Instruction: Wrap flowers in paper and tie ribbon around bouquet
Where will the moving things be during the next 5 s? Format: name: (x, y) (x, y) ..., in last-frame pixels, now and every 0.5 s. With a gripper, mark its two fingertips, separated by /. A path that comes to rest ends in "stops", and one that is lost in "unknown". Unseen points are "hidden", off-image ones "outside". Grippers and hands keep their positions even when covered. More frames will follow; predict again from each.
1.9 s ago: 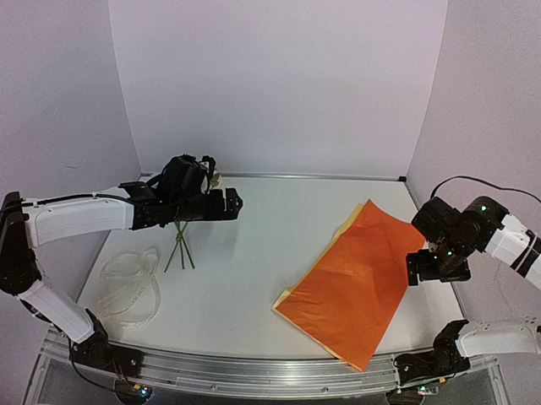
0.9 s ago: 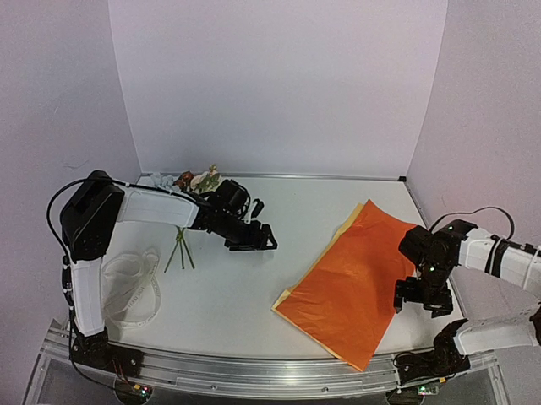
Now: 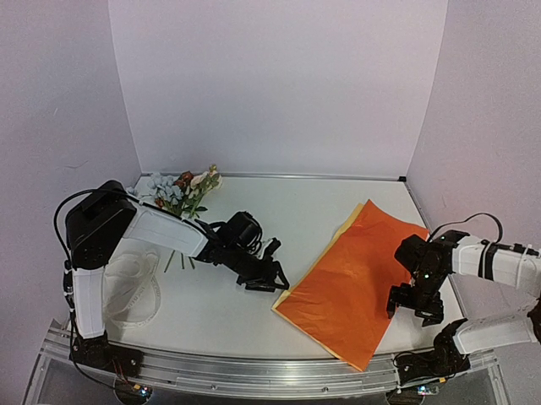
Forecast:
orange and yellow wrapping paper: (353, 283) (355, 283) (357, 281) (356, 285) (355, 289) (354, 291) (347, 284) (343, 275) (345, 275) (346, 278) (346, 281)
left gripper: (289, 286)/(273, 291) (293, 294)/(288, 298) (292, 294)/(288, 298) (292, 293)/(289, 296) (292, 291)/(289, 294) (291, 288)/(289, 290) (290, 267)/(288, 270) (295, 246)/(293, 250) (297, 247)/(295, 250) (298, 255)/(296, 258) (299, 262)/(296, 266)
right gripper: (390, 318)/(423, 326) (390, 318)/(423, 326) (387, 318)/(421, 324) (362, 324)/(392, 333) (336, 330)/(362, 341) (318, 331)/(340, 346) (319, 308)/(341, 326) (306, 286)/(331, 304) (297, 285)/(326, 301) stops

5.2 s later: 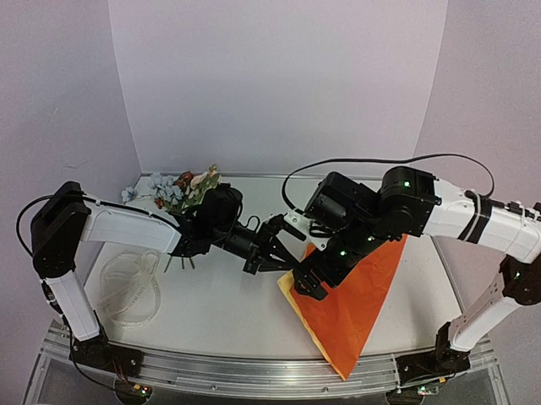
orange and yellow wrapping paper: (347, 282) (339, 275) (337, 268) (333, 265) (325, 263) (300, 252) (283, 244) (281, 246) stops
left gripper: (299, 265)/(297, 268) (312, 241)/(309, 245) (314, 241)/(312, 244) (310, 242)/(307, 245) (264, 249)/(261, 251) (226, 267)/(223, 270) (198, 281)/(196, 285) (190, 277)/(188, 280) (183, 278)/(181, 281) (185, 283)/(182, 286) (185, 283)/(182, 285)
right gripper: (296, 285)/(321, 299) (299, 289)/(325, 302) (302, 278)/(325, 291) (313, 264)/(327, 275) (344, 261)/(356, 275) (364, 285)/(373, 297) (377, 297)/(385, 311) (361, 278)/(383, 287) (349, 284)/(380, 288) (347, 289)/(377, 302) (344, 278)/(375, 300)

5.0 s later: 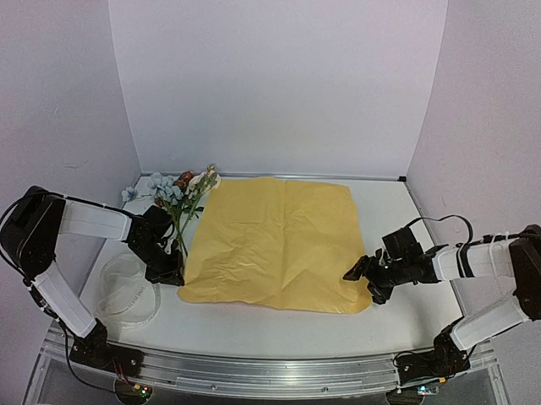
orange and yellow wrapping paper: (278, 247) (283, 243) (288, 240) (290, 237) (288, 238) (287, 239) (287, 239) (287, 239) (285, 244) (282, 257) (279, 262)
left gripper: (185, 283)/(182, 285) (187, 265)/(184, 267) (190, 247)/(186, 248) (192, 231)/(185, 232) (197, 219)/(181, 220) (201, 208)/(178, 208) (232, 233)/(217, 234) (266, 260)/(259, 262) (265, 267)/(259, 270) (259, 281)/(252, 283) (253, 286)/(246, 289)
right gripper: (344, 278)/(374, 300) (334, 292)/(355, 307) (323, 307)/(336, 314) (322, 313)/(332, 314) (339, 299)/(361, 301) (356, 285)/(390, 288) (361, 262)/(387, 272) (366, 237)/(384, 255) (372, 243)/(379, 252) (380, 258)/(381, 267) (374, 265)/(384, 277)

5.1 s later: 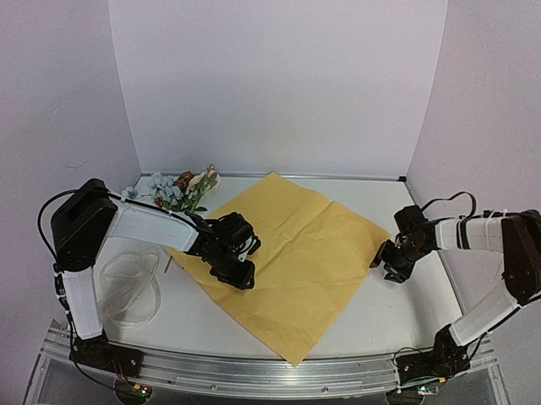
orange and yellow wrapping paper: (279, 262) (278, 263) (277, 264) (288, 267) (289, 268) (291, 268) (293, 269) (294, 270) stops
artificial flower bouquet: (179, 205) (179, 205) (179, 205) (179, 205) (179, 205) (179, 205) (179, 205) (180, 204) (180, 203) (181, 202) (220, 198)
left gripper: (252, 287)/(244, 289) (249, 286)/(243, 289) (246, 285)/(241, 288) (253, 287)/(248, 289) (236, 275)/(230, 277) (220, 273)/(214, 275) (201, 255)/(188, 256) (196, 245)/(185, 246) (190, 235)/(182, 236) (185, 225)/(179, 226) (225, 224)/(219, 225)
right gripper: (371, 267)/(385, 278) (371, 263)/(379, 272) (370, 260)/(373, 265) (381, 269)/(383, 275) (383, 269)/(384, 273) (386, 270)/(386, 275) (391, 265)/(391, 270) (390, 267)/(396, 273) (389, 268)/(400, 276) (389, 270)/(404, 279) (392, 274)/(409, 284)

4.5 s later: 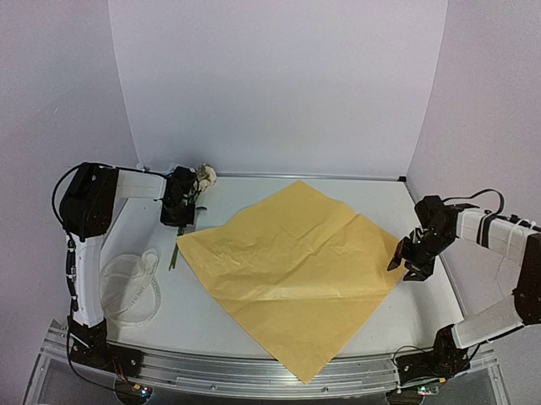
artificial flower bouquet: (181, 202) (220, 198) (258, 193) (283, 200) (294, 216) (297, 220) stops
left gripper: (185, 225)/(179, 226) (225, 224)/(219, 225) (264, 222)/(258, 223) (290, 231)/(284, 232) (303, 245)/(292, 248) (300, 245)/(273, 250) (252, 253)/(229, 262) (204, 261)/(184, 273) (198, 262)/(188, 270) (191, 262)/(185, 269) (191, 258)/(182, 268)
right gripper: (389, 270)/(404, 279) (392, 274)/(409, 284) (394, 279)/(414, 290) (397, 283)/(418, 294) (397, 287)/(420, 297) (394, 287)/(417, 295) (384, 284)/(408, 290) (374, 282)/(398, 285) (342, 267)/(366, 269) (315, 261)/(336, 260) (301, 262)/(320, 260)

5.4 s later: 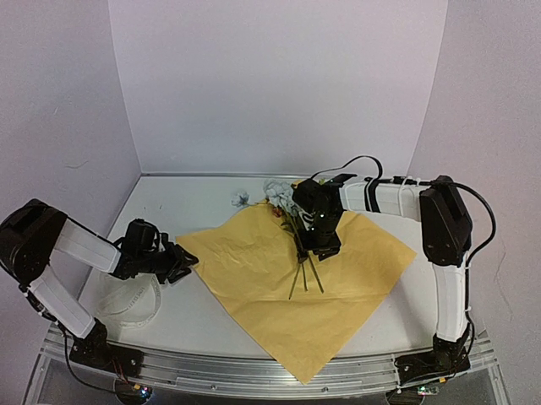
orange and yellow wrapping paper: (297, 273) (293, 274) (288, 277) stops
artificial flower bouquet: (297, 220) (293, 221) (288, 223) stops
left gripper: (199, 261)/(190, 272) (196, 267)/(192, 271) (190, 267)/(186, 270) (188, 268)/(184, 272) stops
right gripper: (301, 262)/(320, 260) (300, 260)/(316, 256) (296, 256)/(308, 256) (292, 258)/(301, 258) (289, 257)/(296, 258) (293, 258)/(307, 258) (312, 290)/(334, 291) (335, 323)/(350, 343) (336, 315)/(343, 354) (334, 325)/(343, 359) (332, 329)/(339, 359)

